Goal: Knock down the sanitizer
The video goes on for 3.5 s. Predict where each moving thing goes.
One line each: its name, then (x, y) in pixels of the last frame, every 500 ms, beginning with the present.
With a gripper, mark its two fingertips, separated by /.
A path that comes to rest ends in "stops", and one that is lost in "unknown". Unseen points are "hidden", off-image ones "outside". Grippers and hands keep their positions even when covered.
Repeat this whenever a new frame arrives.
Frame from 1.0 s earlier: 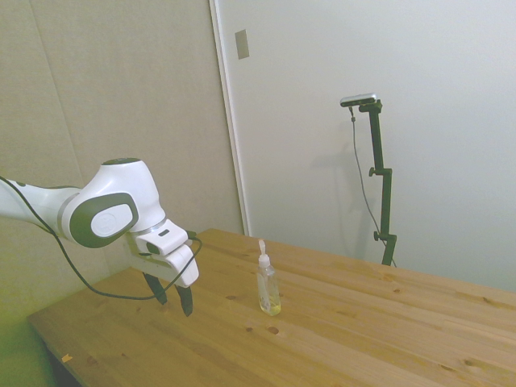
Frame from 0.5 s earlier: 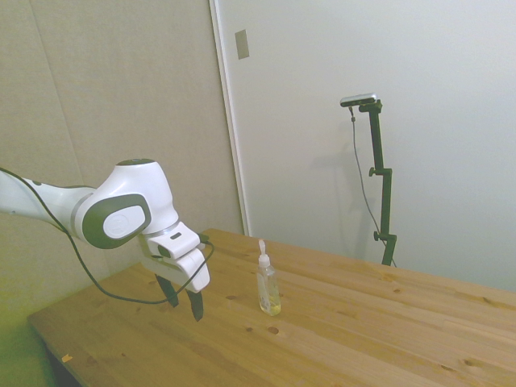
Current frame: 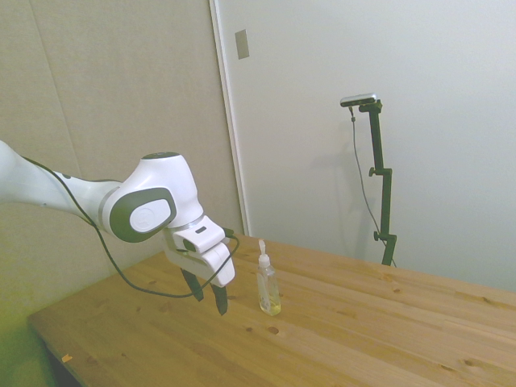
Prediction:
clear sanitizer pump bottle: (268, 285) (268, 285) (268, 285) (272, 285) (287, 285) stops
gripper: (224, 308)/(202, 295) (240, 309)/(227, 301) (246, 302)/(242, 299) (258, 289)/(258, 289) (284, 278)/(284, 278) (295, 276)/(295, 276) (295, 275)/(295, 275) (285, 276)/(285, 276)

